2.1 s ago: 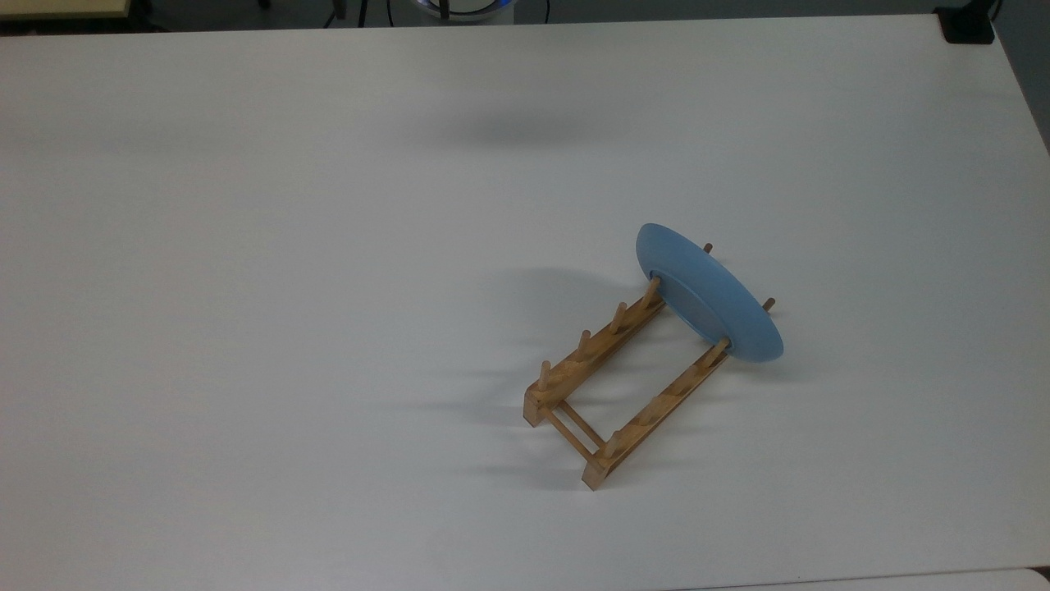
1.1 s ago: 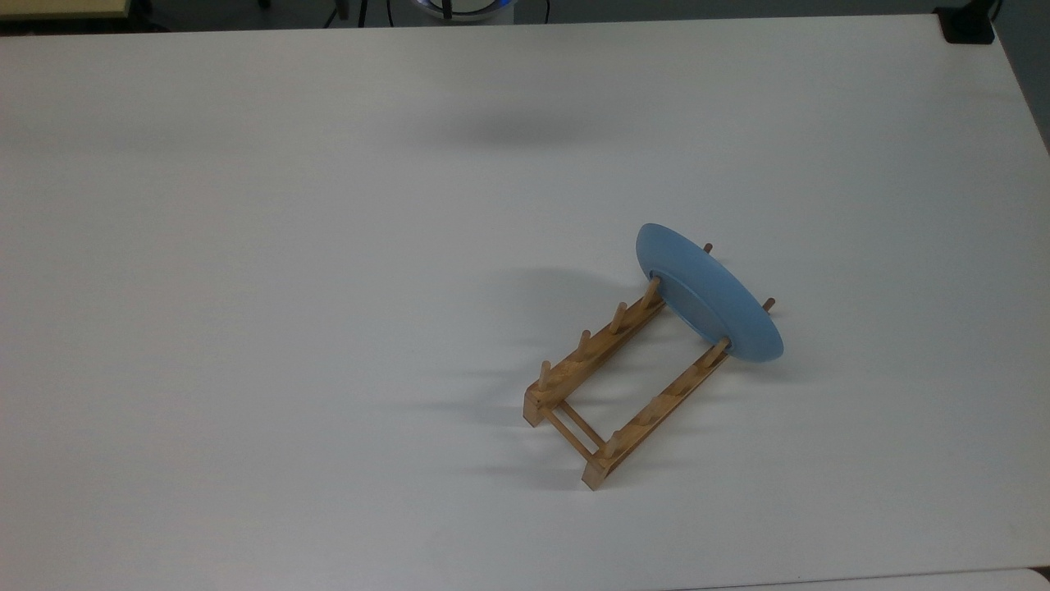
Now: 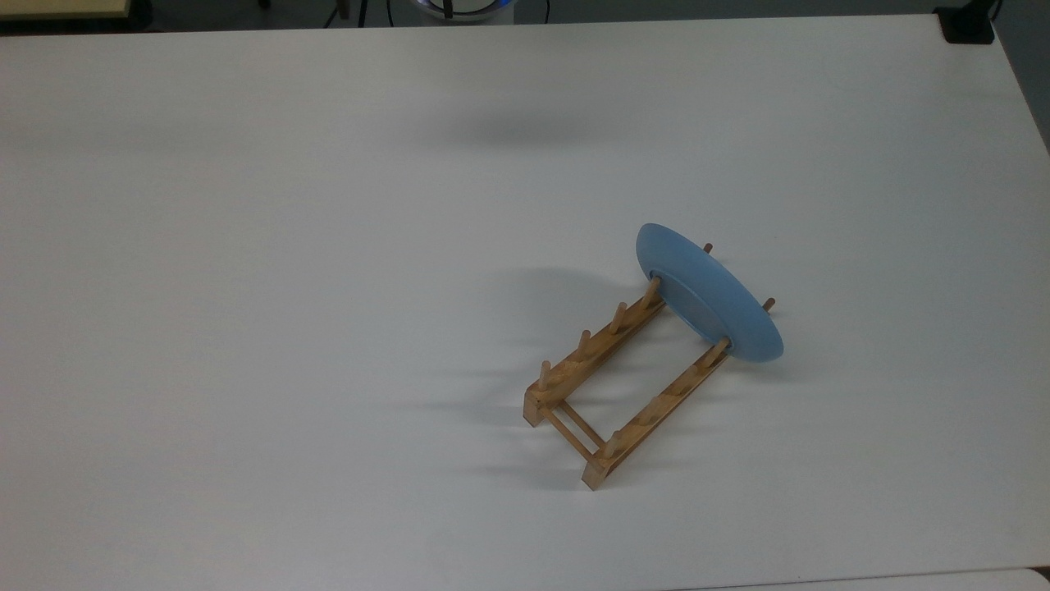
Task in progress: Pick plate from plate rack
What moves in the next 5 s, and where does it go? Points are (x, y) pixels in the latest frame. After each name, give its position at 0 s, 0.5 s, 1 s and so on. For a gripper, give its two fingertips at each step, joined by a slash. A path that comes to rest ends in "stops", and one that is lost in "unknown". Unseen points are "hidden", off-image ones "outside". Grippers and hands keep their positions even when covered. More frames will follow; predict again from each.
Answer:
gripper: (350, 16)/(444, 16) (364, 17)/(458, 15) (419, 79)/(510, 68) (490, 138)/(584, 131) (604, 168)/(693, 176) (633, 217)/(711, 234) (636, 236)/(708, 255) (650, 247)/(701, 260) (671, 248)/(704, 256) (677, 249)/(703, 255) (681, 250)/(696, 254)

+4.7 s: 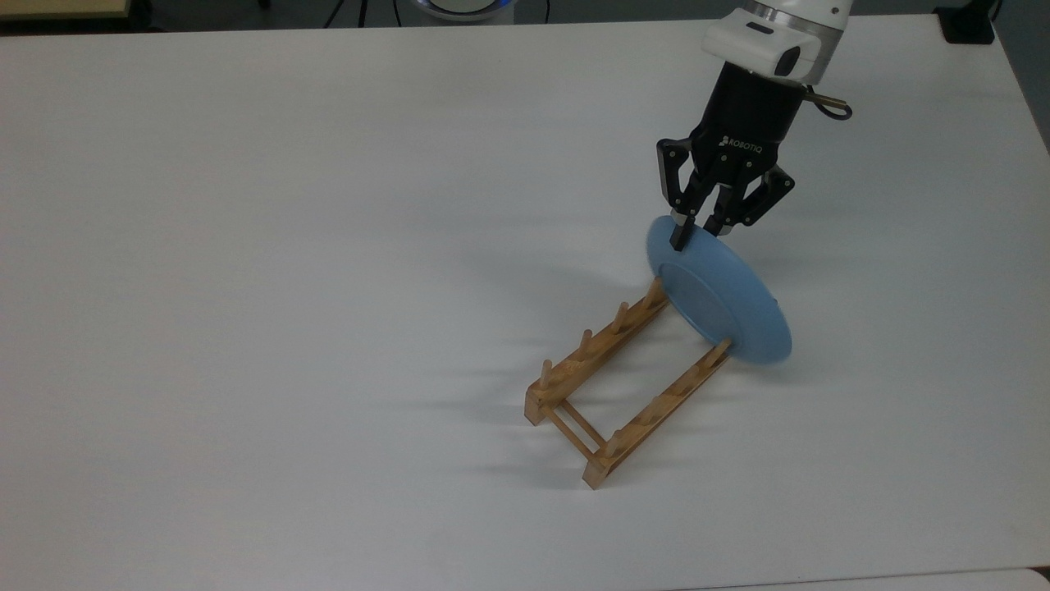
blue plate: (719, 291) (728, 303) (741, 311) (758, 301) (741, 274) (645, 205) (519, 135) (431, 143) (375, 191) (381, 203) (382, 204)
gripper: (679, 249)/(702, 255) (681, 250)/(696, 254) (684, 252)/(689, 253) (685, 246)/(690, 247) (671, 217)/(676, 218) (556, 161)/(561, 162) (416, 109)/(421, 109) (335, 131)/(339, 131) (294, 200)/(298, 199) (302, 214)/(309, 212) (271, 216)/(320, 208)

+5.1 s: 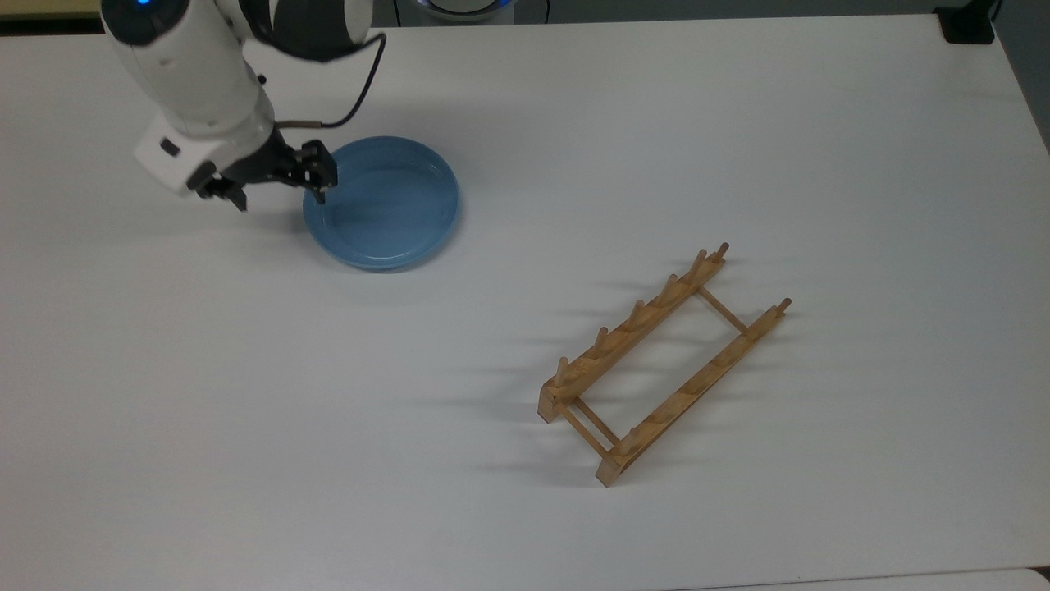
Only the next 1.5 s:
gripper: (252, 209)/(319, 203) (251, 108)/(335, 113) (307, 29)/(396, 43) (320, 22)/(414, 25)

